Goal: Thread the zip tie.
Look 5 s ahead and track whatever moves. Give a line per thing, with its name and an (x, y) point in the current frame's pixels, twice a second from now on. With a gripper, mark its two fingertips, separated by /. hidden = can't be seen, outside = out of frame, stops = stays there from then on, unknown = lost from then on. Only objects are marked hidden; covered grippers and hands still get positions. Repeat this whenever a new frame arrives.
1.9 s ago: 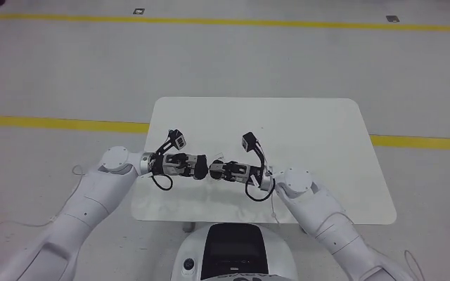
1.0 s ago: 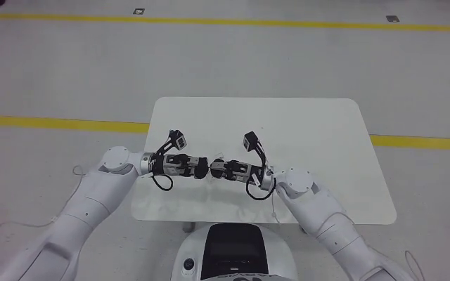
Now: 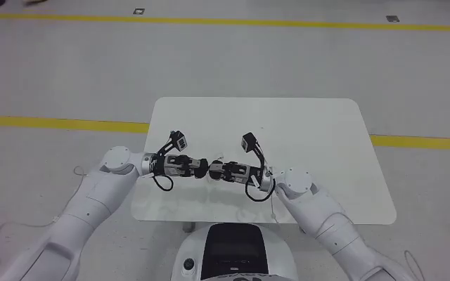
black zip tie: (202, 167) (202, 167) (201, 166) (202, 164) (193, 157) (184, 153) (182, 155) (184, 158) (180, 158) stops
robot's left gripper: (208, 167)/(208, 166) (208, 167)/(208, 167) (207, 166)/(207, 166) (207, 165)/(207, 165) (196, 154)/(196, 153) (190, 149)/(190, 149) (192, 158)/(192, 158) (189, 156)/(189, 156) (182, 155)/(182, 155) stops
robot's right gripper: (208, 167)/(208, 167) (208, 167)/(208, 167) (223, 153)/(221, 166) (229, 153)/(224, 171) (229, 153)/(224, 171) (229, 153)/(224, 171) (229, 153)/(224, 171) (229, 153)/(224, 171) (229, 153)/(224, 171) (229, 153)/(224, 171) (217, 149)/(223, 168)

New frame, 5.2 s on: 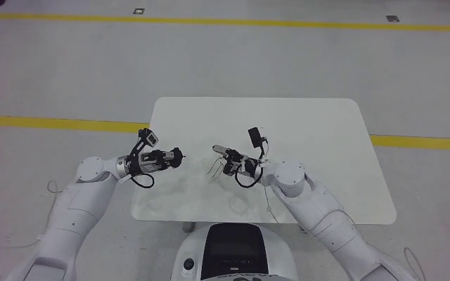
robot's right gripper: (213, 145)/(225, 167) (211, 143)/(227, 164) (201, 146)/(224, 162) (197, 145)/(222, 158) (200, 139)/(230, 145) (203, 148)/(237, 144) (199, 158)/(235, 154) (201, 162)/(236, 153) (196, 170)/(228, 163) (201, 170)/(225, 166) (206, 166)/(228, 163)

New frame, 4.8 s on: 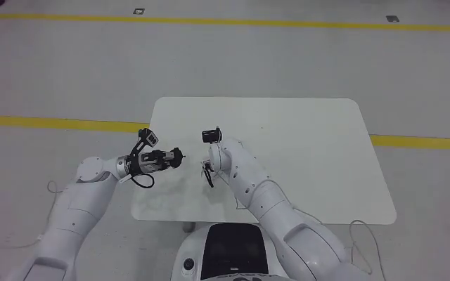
robot's right gripper: (205, 167)/(227, 164) (208, 166)/(228, 164) (207, 165)/(225, 162) (212, 160)/(226, 159) (214, 164)/(227, 163) (214, 165)/(226, 164) (214, 166)/(226, 165) (217, 165)/(228, 163) (219, 167)/(229, 166) (220, 166)/(226, 165) (223, 165)/(224, 165)

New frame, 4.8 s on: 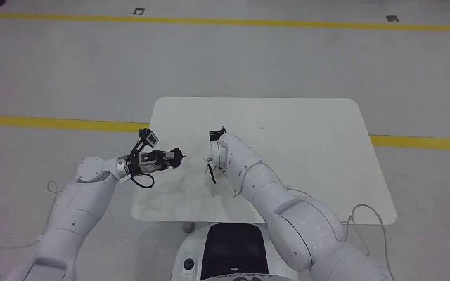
black zip tie: (217, 170) hidden hidden (210, 155) (212, 153) (209, 144) (207, 137) (206, 138) (204, 141) (201, 143) (198, 144)
robot's right gripper: (223, 165)/(224, 165) (223, 163)/(223, 163) (221, 159)/(221, 159) (217, 155)/(217, 155) (216, 153)/(216, 153) (211, 146)/(212, 146) (207, 131)/(207, 131) (209, 129)/(209, 129) (207, 136)/(208, 136) (206, 137)/(206, 137) (199, 140)/(199, 140)

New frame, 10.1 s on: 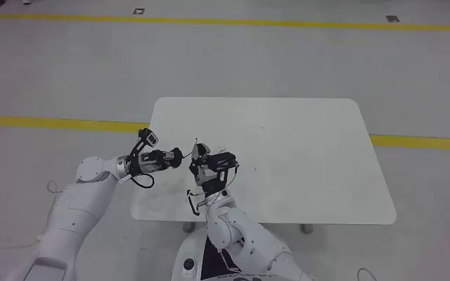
black zip tie: (177, 157) (177, 157) (177, 157) (177, 157) (177, 157) (177, 157) (177, 157) (177, 157) (170, 149) (163, 140) (165, 136)
black zip tie: (192, 150) (188, 152) (186, 152) (186, 153) (186, 154) (185, 156) (185, 156) (184, 157) (177, 145) (170, 133) (172, 129)
robot's left gripper: (182, 155)/(182, 155) (182, 155)/(182, 155) (182, 155)/(182, 155) (182, 155)/(182, 155) (182, 155)/(182, 155) (182, 155)/(182, 155) (182, 155)/(182, 155) (182, 155)/(182, 155) (182, 155)/(182, 155) (165, 136)/(164, 135) (169, 133)/(169, 133)
robot's right gripper: (194, 144)/(195, 144) (190, 145)/(191, 145) (187, 145)/(188, 145) (189, 146)/(190, 146) (185, 148)/(186, 148) (188, 148)/(188, 148) (185, 150)/(186, 150) (185, 149)/(196, 147) (174, 157)/(210, 149) (170, 169)/(215, 145) (170, 169)/(212, 142)

